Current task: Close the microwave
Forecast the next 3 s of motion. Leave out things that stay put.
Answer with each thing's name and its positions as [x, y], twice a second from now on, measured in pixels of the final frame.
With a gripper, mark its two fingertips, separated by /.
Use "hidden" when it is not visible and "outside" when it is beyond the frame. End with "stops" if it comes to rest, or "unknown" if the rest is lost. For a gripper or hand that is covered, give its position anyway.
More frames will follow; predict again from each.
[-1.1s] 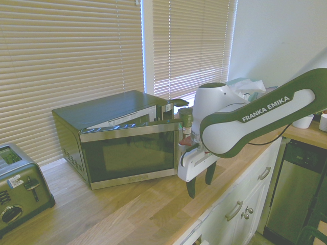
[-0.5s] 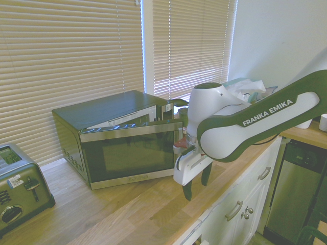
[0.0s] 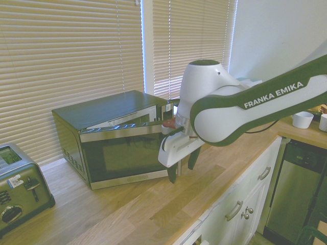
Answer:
microwave door: [133, 155] [133, 155] [133, 154] [130, 149] [126, 145] stops
robot gripper: [173, 183]/[191, 170] [152, 158]/[172, 149] [141, 149]/[164, 143] [134, 138]/[156, 133] [128, 133]/[150, 129] [130, 138]/[152, 133] [134, 149]/[155, 143]

